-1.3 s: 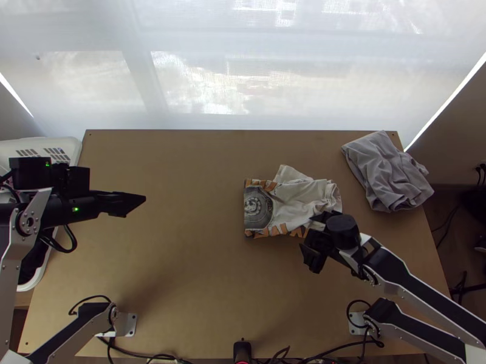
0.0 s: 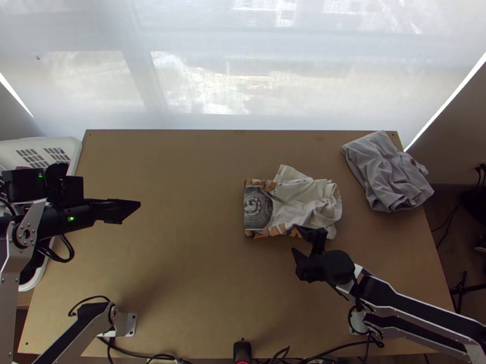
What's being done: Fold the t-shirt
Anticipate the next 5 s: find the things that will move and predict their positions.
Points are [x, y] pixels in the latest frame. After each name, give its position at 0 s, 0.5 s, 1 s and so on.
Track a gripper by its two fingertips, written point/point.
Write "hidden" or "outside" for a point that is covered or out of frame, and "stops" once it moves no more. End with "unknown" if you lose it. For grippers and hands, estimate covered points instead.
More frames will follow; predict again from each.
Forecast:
cream t-shirt with orange and grey print: [292, 204] [292, 204] [295, 197] [311, 174] [340, 144] [411, 130] [437, 143] [408, 155] [390, 160] [387, 162] [387, 163]
robot's left gripper: [122, 205]/[142, 206] [121, 207]/[142, 208] [121, 207]/[142, 208] [122, 202]/[142, 203] [122, 200]/[142, 201] [122, 202]/[142, 203] [121, 207]/[142, 208] [118, 212]/[139, 212] [117, 212]/[138, 212] [116, 216]/[138, 215] [114, 223]/[135, 222]
robot's right gripper: [290, 248]/[294, 225] [284, 242]/[285, 218] [281, 219]/[282, 210] [293, 175]/[294, 172] [335, 126]/[338, 123] [412, 106]/[416, 104] [442, 121]/[446, 120] [385, 153]/[388, 151] [358, 171]/[368, 165] [370, 149]/[399, 137] [368, 152]/[394, 145]

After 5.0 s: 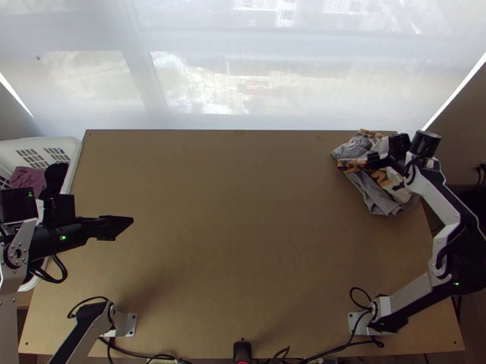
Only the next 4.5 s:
robot's left gripper: [114, 223]/[135, 222] [107, 226]/[129, 224] [45, 215]/[74, 205] [13, 229]/[41, 213] [25, 246]/[49, 230] [27, 247]/[49, 231] [27, 245]/[49, 229] [44, 224]/[69, 211] [60, 229]/[89, 221] [66, 232]/[94, 224]
robot's right gripper: [368, 152]/[394, 145] [368, 165]/[395, 159] [370, 129]/[405, 118] [356, 159]/[391, 145] [355, 170]/[390, 156] [356, 172]/[392, 157] [356, 174]/[392, 161] [353, 208]/[387, 197] [349, 222]/[382, 213] [327, 235]/[355, 221]

